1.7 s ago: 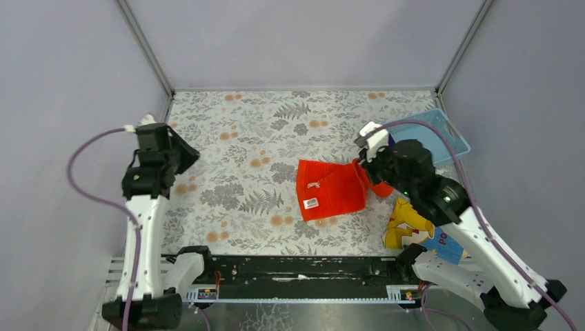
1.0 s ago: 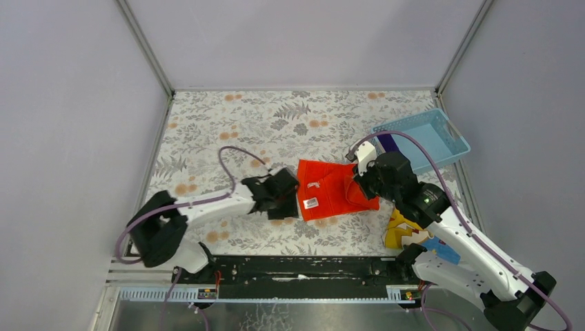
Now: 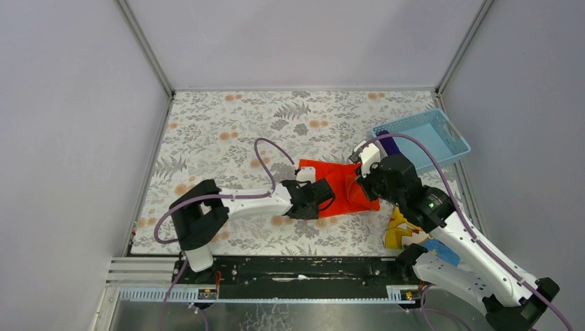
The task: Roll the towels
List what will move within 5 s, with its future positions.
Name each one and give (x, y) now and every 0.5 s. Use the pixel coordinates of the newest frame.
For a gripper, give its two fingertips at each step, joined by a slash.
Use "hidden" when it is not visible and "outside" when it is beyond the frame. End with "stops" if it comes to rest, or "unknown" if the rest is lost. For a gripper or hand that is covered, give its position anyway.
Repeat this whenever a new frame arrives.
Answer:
red towel: (335, 189) (323, 188) (311, 187) (288, 161) (284, 178) (286, 191) (286, 188) (285, 191) stops
robot's left gripper: (299, 213)/(310, 213) (305, 214)/(306, 214) (245, 169)/(246, 169) (196, 135)/(197, 134) (197, 155)/(198, 154) (224, 162)/(225, 162) (220, 155)/(221, 154) (215, 178)/(216, 178) (211, 189)/(212, 189) (209, 194)/(211, 194) (208, 196)/(209, 195)
robot's right gripper: (357, 179)/(357, 179) (358, 179)/(358, 179) (363, 174)/(363, 174) (369, 151)/(369, 151) (364, 163)/(364, 163) (355, 163)/(355, 163) (356, 157)/(356, 157) (356, 174)/(356, 174) (357, 191)/(357, 191) (355, 200)/(355, 200) (353, 205)/(353, 205)

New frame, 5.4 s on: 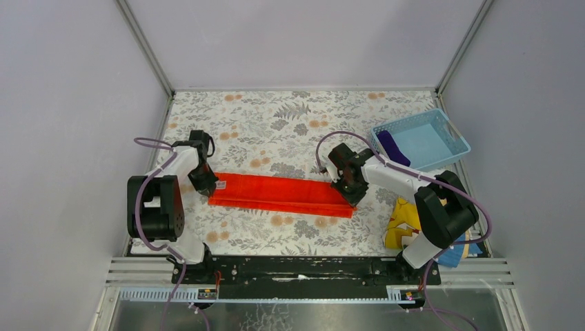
robot's left gripper: (207, 195)/(208, 194) (204, 195)/(205, 194) (201, 199)/(203, 198) (198, 194)/(201, 192) (192, 189)/(200, 186) (205, 183)/(213, 178) (205, 192)/(211, 187) (208, 191)/(213, 186) (200, 196)/(206, 191) (202, 196)/(206, 192) (203, 188)/(205, 187)
robot's right gripper: (353, 206)/(353, 206) (350, 205)/(350, 205) (346, 211)/(349, 208) (335, 199)/(343, 193) (332, 194)/(339, 189) (331, 191)/(339, 188) (335, 190)/(342, 189) (339, 182)/(346, 182) (330, 181)/(339, 177) (324, 191)/(333, 187) (325, 195)/(335, 190)

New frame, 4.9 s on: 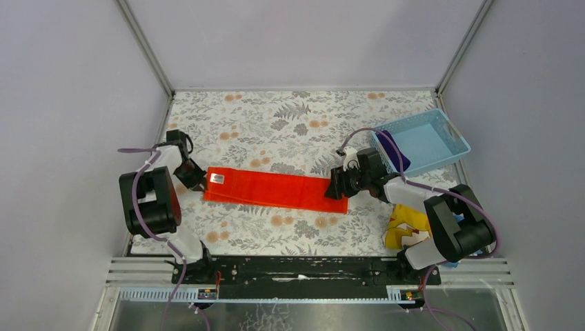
robot's left gripper: (203, 190)/(205, 188) (201, 187)/(202, 187) (201, 199)/(201, 199) (199, 204)/(202, 202) (202, 178)/(206, 175) (213, 183)/(215, 181) (210, 180)/(214, 176) (202, 178)/(209, 174) (204, 188)/(210, 184) (203, 195)/(215, 189) (184, 181)/(201, 171)
robot's right gripper: (325, 195)/(334, 190) (326, 196)/(337, 192) (327, 195)/(338, 191) (326, 196)/(338, 192) (326, 191)/(339, 187) (330, 200)/(344, 198) (332, 191)/(346, 190) (330, 190)/(342, 189) (339, 192)/(350, 191) (349, 184)/(363, 184) (344, 193)/(356, 192)

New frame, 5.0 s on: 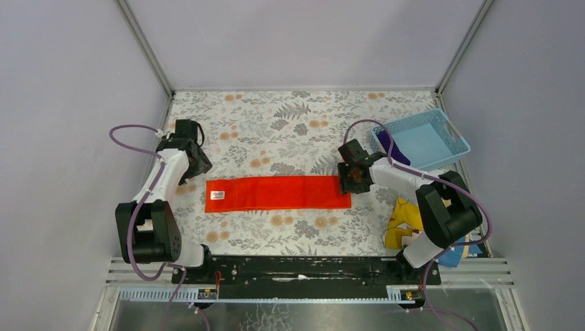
red towel: (278, 194) (278, 194) (295, 193) (310, 188) (302, 190) (293, 191) (291, 193) (288, 194) stops
robot's left gripper: (184, 181)/(201, 171) (186, 181)/(203, 171) (192, 181)/(209, 171) (209, 184)/(226, 175) (231, 196)/(246, 186) (243, 198)/(252, 191) (251, 199)/(255, 196) (252, 200)/(255, 199) (251, 200)/(254, 198) (241, 195)/(247, 190) (261, 190)/(270, 186)
robot's right gripper: (344, 193)/(355, 192) (341, 196)/(347, 195) (362, 191)/(362, 191) (378, 168)/(378, 168) (314, 172)/(314, 172) (282, 182)/(282, 182) (271, 190)/(271, 190) (261, 189)/(261, 189) (261, 196)/(266, 194) (279, 188)/(288, 183) (292, 188)/(300, 186)

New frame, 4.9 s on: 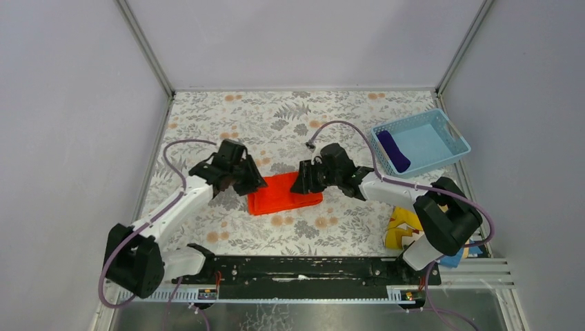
robot's left gripper: (257, 189)/(266, 184) (258, 204)/(263, 200) (254, 192)/(260, 186) (251, 189)/(255, 185) (253, 182)/(257, 178) (284, 154)/(294, 150) (266, 152)/(279, 148) (270, 170)/(280, 167) (273, 161)/(287, 158) (260, 172)/(274, 167) (258, 203)/(266, 199)
robot's right gripper: (291, 189)/(299, 188) (310, 193)/(316, 194) (308, 183)/(313, 184) (299, 170)/(304, 171) (307, 177)/(313, 179) (303, 202)/(310, 203) (306, 198)/(313, 196) (292, 215)/(299, 212) (270, 215)/(279, 211) (281, 208)/(288, 202) (287, 215)/(292, 210)

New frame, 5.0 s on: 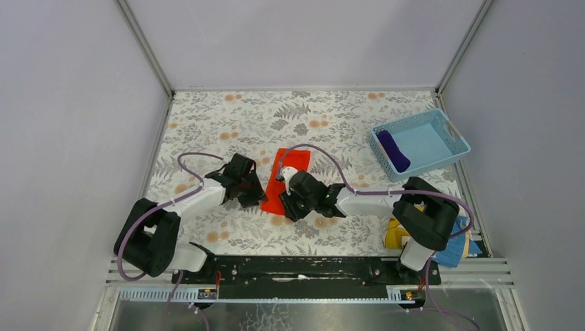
robot's left gripper: (259, 202)/(267, 198) (255, 204)/(263, 199) (244, 202)/(254, 195) (244, 206)/(256, 197) (252, 210)/(263, 201) (255, 203)/(263, 196) (254, 199)/(261, 194) (242, 202)/(253, 193) (241, 206)/(253, 194) (246, 213)/(256, 202) (257, 216)/(268, 207)
robot's right gripper: (286, 214)/(292, 209) (287, 215)/(294, 206) (287, 217)/(292, 205) (286, 218)/(289, 207) (283, 219)/(287, 208) (282, 219)/(286, 208) (280, 220)/(283, 212) (280, 215)/(280, 215) (285, 221)/(285, 221) stops

